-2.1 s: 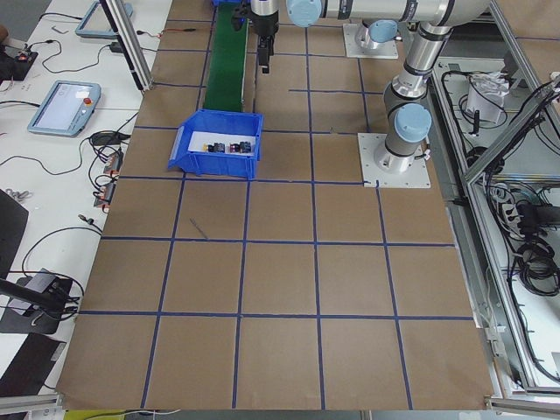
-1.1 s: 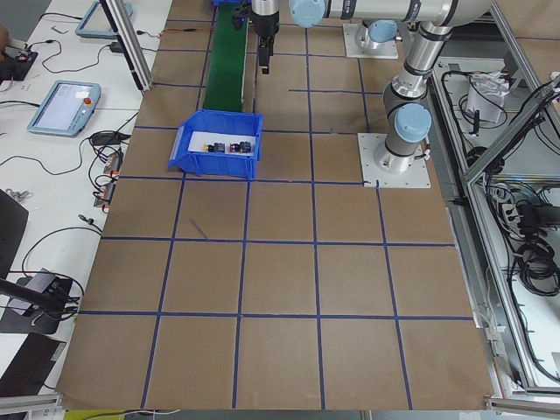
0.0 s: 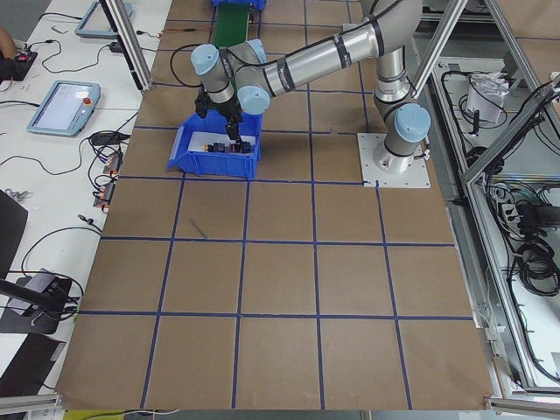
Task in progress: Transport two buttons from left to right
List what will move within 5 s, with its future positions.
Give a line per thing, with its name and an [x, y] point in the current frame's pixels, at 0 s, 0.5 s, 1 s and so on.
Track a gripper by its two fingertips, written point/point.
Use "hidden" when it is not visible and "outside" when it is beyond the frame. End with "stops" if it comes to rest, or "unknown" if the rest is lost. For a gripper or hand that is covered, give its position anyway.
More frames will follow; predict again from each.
red push button: [241, 147] [241, 147] [234, 135] [227, 121] [222, 107] [223, 90] [224, 87] [225, 88] [227, 89] hidden hidden
robot's left gripper: [241, 141]/[242, 122] [241, 155]/[241, 137] [242, 156]/[243, 142] [234, 146]/[235, 137] [221, 110]/[224, 102] [223, 93]/[225, 85] [226, 95]/[228, 88] [227, 98]/[229, 89] [222, 92]/[226, 75] [209, 102]/[213, 84] [207, 130]/[211, 111]

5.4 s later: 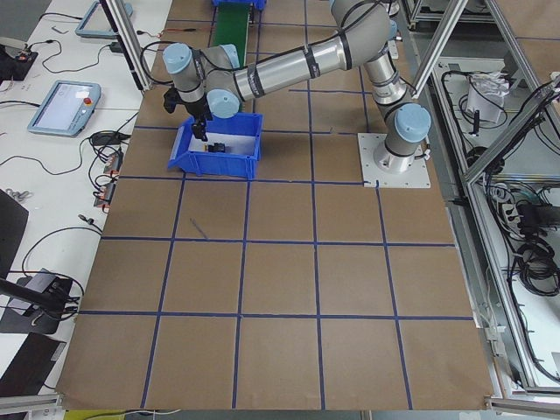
yellow push button: [214, 148] [214, 148] [214, 148] [215, 129] [216, 105] [217, 90] [220, 96] [222, 97] [222, 95] [222, 93] [222, 90]
robot's left gripper: [206, 143]/[210, 124] [209, 155]/[213, 137] [212, 158]/[216, 141] [210, 149]/[212, 141] [211, 114]/[213, 106] [217, 95]/[219, 88] [220, 103]/[222, 97] [220, 105]/[224, 91] [225, 72]/[230, 57] [251, 65]/[255, 49] [257, 68]/[261, 52]
robot's right gripper: outside outside outside outside outside outside [235, 0]/outside [233, 7]/outside [231, 12]/[235, 2] [228, 23]/[232, 13] [226, 29]/[229, 20]

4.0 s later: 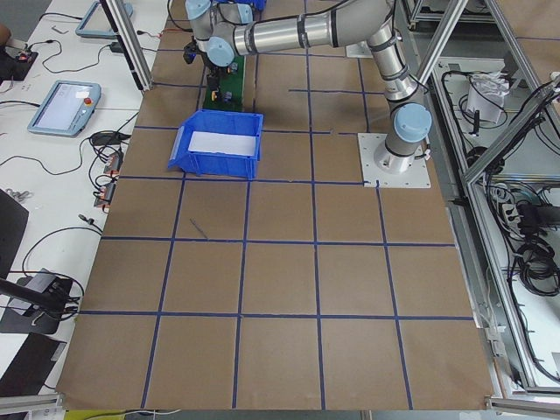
red push button: [228, 66] [228, 64] [228, 62] [228, 60] [229, 58] [229, 56] [229, 55] [229, 53] [230, 52] stops
yellow push button: [222, 95] [222, 93] [222, 90] [223, 88] [223, 86] [223, 84] [224, 82] [224, 80] [224, 78] stops
robot's left gripper: [224, 74]/[229, 58] [250, 65]/[254, 49] [258, 68]/[261, 52] [260, 69]/[263, 53] [259, 73]/[261, 57] [258, 76]/[259, 60] [259, 76]/[260, 59] [260, 76]/[261, 59] [262, 76]/[263, 59] stops
robot's right gripper: [231, 12]/[235, 2] [228, 23]/[232, 13] [226, 29]/[229, 20] [226, 32]/[229, 22] [227, 35]/[229, 26] [227, 38]/[230, 29] [229, 40]/[231, 31] stops

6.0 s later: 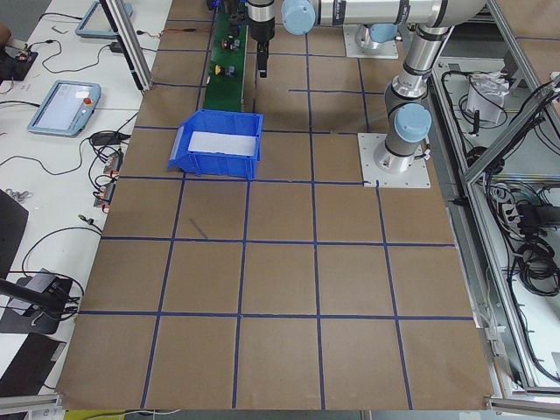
red push button: [230, 44] [231, 43] [231, 41] [232, 34] [234, 25] [235, 19] hidden hidden hidden hidden hidden
yellow push button: [225, 70] [225, 68] [226, 67] [226, 65] [226, 63] [226, 61] [226, 59] [227, 58] [227, 56] stops
robot's right gripper: [232, 43]/[234, 34] [233, 44]/[236, 35] [234, 45]/[236, 37] [239, 45]/[240, 40] [236, 36]/[237, 31] [228, 7]/[229, 2] outside outside outside outside outside

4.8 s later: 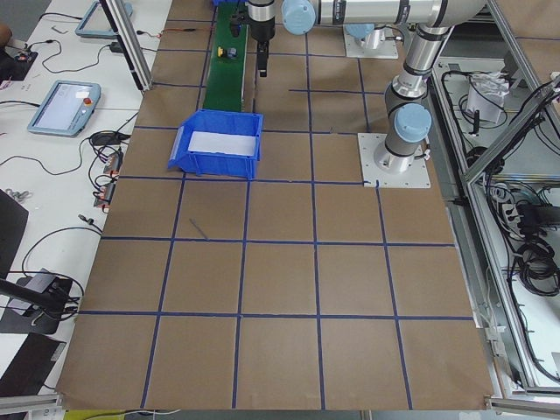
yellow push button: [227, 52] [227, 51] [227, 49] [227, 47] [228, 45] [228, 43] [228, 42] [229, 40] [229, 38] [229, 37] hidden
robot's right gripper: outside outside outside outside [233, 13]/[229, 3] [232, 27]/[230, 17] [232, 38]/[230, 29] [231, 40]/[230, 31] [232, 40]/[231, 32] [232, 36]/[232, 31] [227, 22]/[227, 17]

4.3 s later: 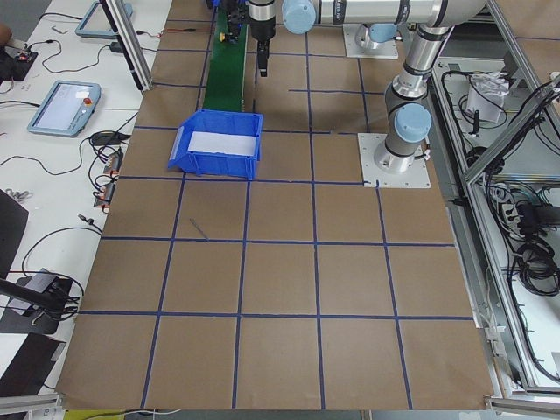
robot's right gripper: [232, 37]/[232, 33] [230, 31]/[230, 27] [225, 3]/outside outside outside outside outside outside outside outside outside

